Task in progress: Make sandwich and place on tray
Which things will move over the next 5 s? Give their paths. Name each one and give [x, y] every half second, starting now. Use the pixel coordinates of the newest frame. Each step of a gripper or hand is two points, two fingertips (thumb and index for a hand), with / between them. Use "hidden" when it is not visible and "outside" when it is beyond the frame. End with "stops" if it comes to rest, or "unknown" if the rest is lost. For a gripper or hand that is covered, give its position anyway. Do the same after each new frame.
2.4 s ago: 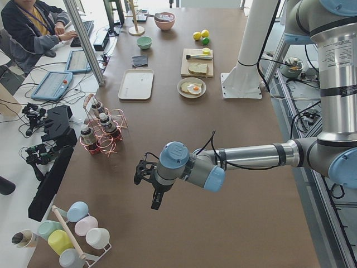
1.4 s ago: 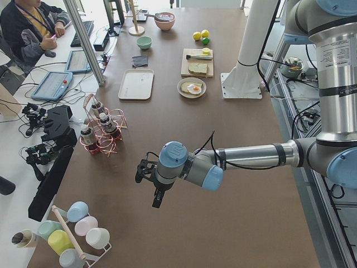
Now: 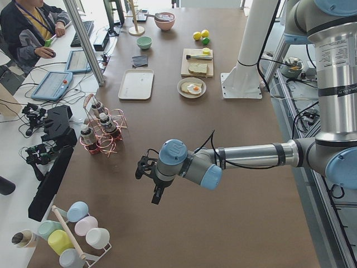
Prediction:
robot's right gripper: [174, 9]/[176, 4] [175, 10]/[176, 6] [176, 20]/[178, 16] [180, 37]/[183, 33] [192, 54]/[193, 50] [194, 65]/[196, 62] [195, 66]/[197, 63] [197, 67]/[199, 64] [198, 67]/[198, 66] [198, 65]/[198, 65] [193, 60]/[193, 60]

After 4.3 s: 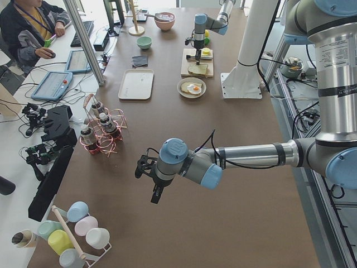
plain bread slice: [197, 69] [194, 66] [191, 68] [191, 74] [190, 80] [190, 83] stops
robot's left gripper: [154, 199]/[160, 180] [154, 199]/[161, 180] [154, 198]/[161, 180] [154, 198]/[161, 180] [156, 199]/[162, 180] [159, 199]/[165, 180] [159, 199]/[165, 180] [158, 197]/[164, 178] [153, 166]/[156, 149] [162, 123]/[163, 109] [175, 99]/[176, 89]
robot's right gripper: [199, 66]/[199, 66] [196, 62]/[196, 62] [190, 59]/[191, 59] [190, 67]/[190, 67] [191, 76]/[191, 76] [191, 79]/[192, 79] [193, 80]/[193, 80] [192, 80]/[193, 79] [184, 72]/[186, 69] [180, 56]/[182, 52] [176, 45]/[178, 40]

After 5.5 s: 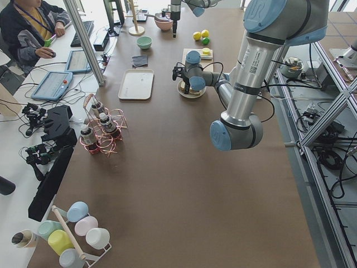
plain bread slice: [192, 84] [192, 84] [192, 84] [192, 84] [192, 84] [188, 83] [180, 80] [172, 77] [159, 78] [144, 80] [133, 81]
round white plate: [191, 88] [191, 88] [191, 88] [191, 88] [191, 88] [188, 86] [180, 83] [172, 80] [159, 81] [144, 82] [133, 84]
bread slice with fried egg: [191, 88] [191, 88] [191, 88] [191, 88] [191, 88] [188, 87] [180, 84] [172, 80] [159, 81] [144, 83] [133, 84]
robot's left gripper: [186, 94]/[187, 87] [187, 97]/[188, 91] [188, 99]/[189, 94] [189, 99]/[190, 95] [190, 99]/[191, 96] [191, 98]/[191, 97] [186, 93]/[186, 93] [170, 89]/[170, 89] [146, 90]/[146, 90] [135, 93]/[135, 93] [134, 92]/[134, 92]

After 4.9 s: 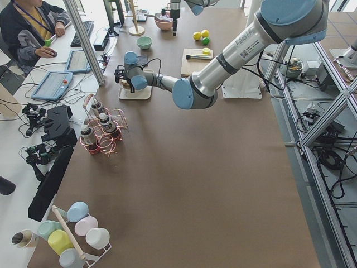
hand on the left: [51, 51]/[56, 54] [51, 51]/[56, 54] [51, 51]/[56, 54] [51, 51]/[56, 54] [51, 51]/[56, 54] [51, 51]/[56, 54] [51, 51]/[56, 54] [51, 51]/[56, 54] [51, 51]/[56, 54] [51, 51]/[56, 54] [57, 39]/[61, 41]
robot's left gripper: [134, 93]/[134, 92] [135, 92]/[135, 91] [137, 93]/[137, 91] [136, 96]/[137, 88] [135, 109]/[139, 102] [137, 157]/[145, 146] [151, 191]/[161, 173] [154, 195]/[163, 176] stops
robot's right gripper: [176, 37]/[177, 33] [176, 38]/[176, 33] [176, 38]/[176, 33] [174, 36]/[175, 32] [168, 28]/[168, 23] [166, 15]/[165, 9] [170, 9]/[168, 4] stops

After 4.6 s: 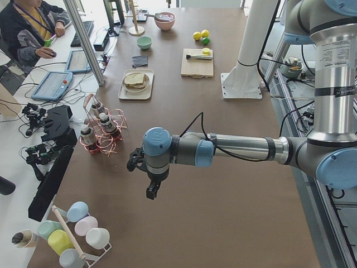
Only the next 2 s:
hand on the left: [51, 51]/[56, 54] [58, 37]/[62, 39] [63, 29]/[67, 31] [67, 29]/[72, 30] [71, 29]/[76, 30]

